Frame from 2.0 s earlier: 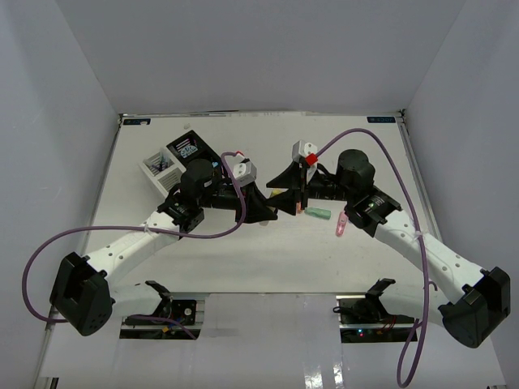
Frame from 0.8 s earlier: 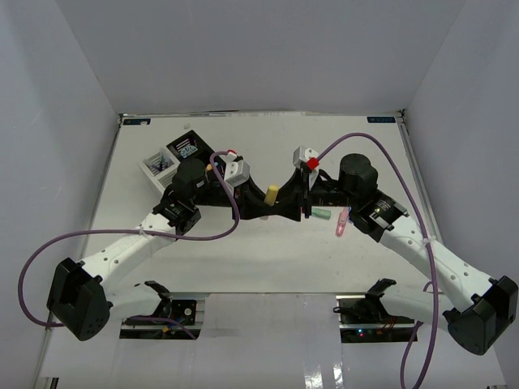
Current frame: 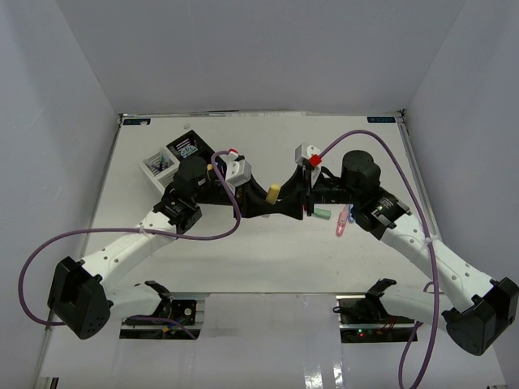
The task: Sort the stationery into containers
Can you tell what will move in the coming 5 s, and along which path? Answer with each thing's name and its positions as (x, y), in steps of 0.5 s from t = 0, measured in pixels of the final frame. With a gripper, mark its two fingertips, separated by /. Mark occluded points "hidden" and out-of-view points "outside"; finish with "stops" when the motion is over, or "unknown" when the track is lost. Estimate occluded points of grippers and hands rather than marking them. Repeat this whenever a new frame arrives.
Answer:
robot's right gripper: (269, 207)/(270, 195) (270, 201)/(273, 186) (268, 199)/(269, 189) (267, 198)/(268, 193) (267, 198)/(268, 193) (268, 195)/(268, 189) (270, 192)/(271, 186) (269, 191)/(270, 186) (269, 191)/(270, 185) (274, 205)/(278, 178) (268, 190)/(273, 164)

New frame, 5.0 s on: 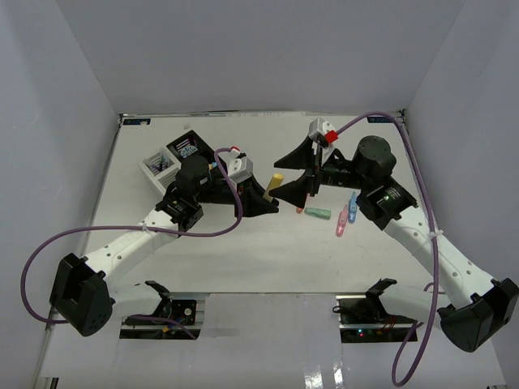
robot's right gripper: (269, 190)/(274, 164) (265, 184)/(268, 159) (262, 179)/(264, 161) (262, 174)/(262, 169) (262, 176)/(262, 171) (263, 183)/(263, 177) (262, 180)/(262, 174) (260, 178)/(261, 172) (259, 189)/(259, 183) (259, 205)/(259, 191) (268, 202)/(269, 189)

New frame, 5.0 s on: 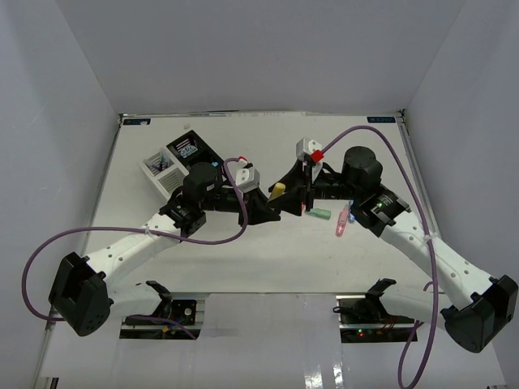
yellow highlighter: (275, 195) (274, 198) (268, 191) (243, 163) (213, 143) (205, 160) (206, 165) stops
robot's left gripper: (281, 213)/(281, 217) (281, 214)/(281, 218) (266, 202)/(274, 220) (189, 199)/(216, 204) (164, 197)/(192, 194) (163, 197)/(191, 194) (166, 196)/(194, 194) (177, 197)/(204, 198) (180, 198)/(207, 199) stops
robot's right gripper: (267, 203)/(268, 189) (272, 197)/(273, 193) (269, 194)/(270, 189) (245, 161)/(246, 158) (210, 134)/(212, 130) (203, 153)/(209, 143) (231, 153)/(246, 135) (305, 197)/(327, 188) (314, 203)/(336, 202) (308, 211)/(328, 205) (309, 220)/(327, 215)

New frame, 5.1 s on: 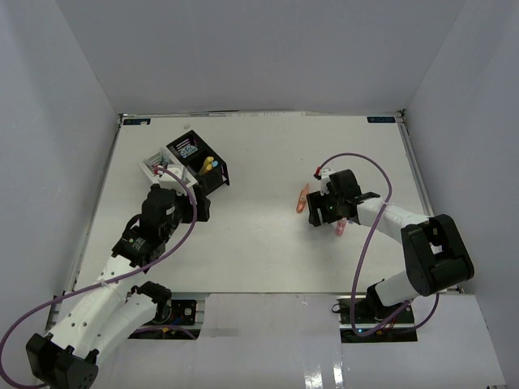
green highlighter: (318, 213) hidden hidden hidden (296, 193) (294, 199) (277, 192) (240, 173) hidden hidden hidden
robot's left gripper: (181, 199)/(208, 200) (184, 199)/(210, 201) (184, 200)/(210, 202) (204, 204)/(227, 207) (266, 188)/(283, 191) (290, 190)/(299, 191) (290, 188)/(292, 188) (181, 146)/(184, 145) (167, 167)/(170, 166) (157, 168)/(183, 162) (162, 162)/(189, 157)
robot's right gripper: (310, 221)/(327, 215) (319, 217)/(330, 214) (316, 215)/(331, 214) (322, 211)/(330, 210) (297, 204)/(303, 199) (293, 210)/(298, 204) (291, 213)/(307, 197) (307, 210)/(329, 200) (315, 211)/(339, 204) (321, 216)/(347, 214) (330, 220)/(355, 223)

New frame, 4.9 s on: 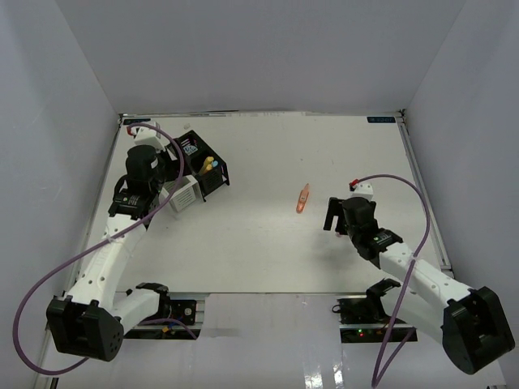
pink highlighter: (341, 223) hidden hidden (328, 211) (309, 207) (280, 207) (275, 208) stops
robot's left gripper: (161, 162)/(187, 156) (166, 162)/(192, 157) (168, 162)/(194, 158) (178, 163)/(202, 161) (213, 177)/(229, 175) (251, 190)/(265, 188) (260, 198)/(275, 194) (266, 196)/(270, 195) (266, 196)/(268, 195) (266, 194)/(268, 194) (266, 202)/(273, 204)
robot's right gripper: (328, 217)/(353, 219) (330, 226)/(353, 230) (336, 226)/(348, 228) (330, 224)/(336, 224) (308, 214)/(313, 211) (285, 219)/(289, 215) (280, 221)/(284, 216) (277, 220)/(281, 215) (277, 219)/(281, 215) (276, 218)/(281, 213) (280, 219)/(285, 215)

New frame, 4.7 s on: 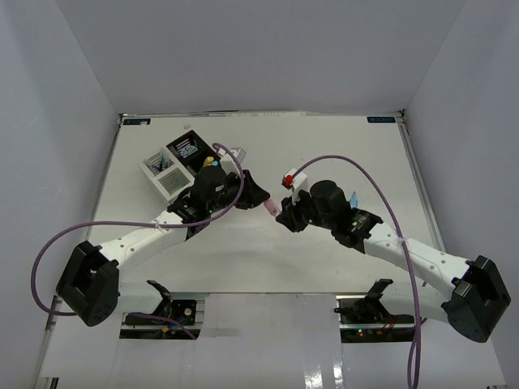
pink highlighter: (272, 207) (275, 204) (277, 200) (274, 198) (272, 195) (271, 195) (271, 197) (272, 200) (274, 201) stops
robot's left gripper: (266, 194)/(270, 195) (268, 204)/(276, 206) (257, 197)/(268, 198) (264, 197)/(275, 197) (271, 192)/(275, 192) (272, 192)/(275, 192) (274, 191)/(276, 193) (274, 194)/(275, 197) (277, 196)/(278, 200) stops
robot's right gripper: (277, 217)/(281, 213) (280, 219)/(285, 215) (281, 213)/(286, 209) (276, 207)/(281, 203) (274, 209)/(279, 205) (271, 213)/(283, 202) (275, 227)/(289, 207) (274, 221)/(280, 199) (269, 217)/(272, 198) (269, 213)/(270, 204) (270, 217)/(270, 212)

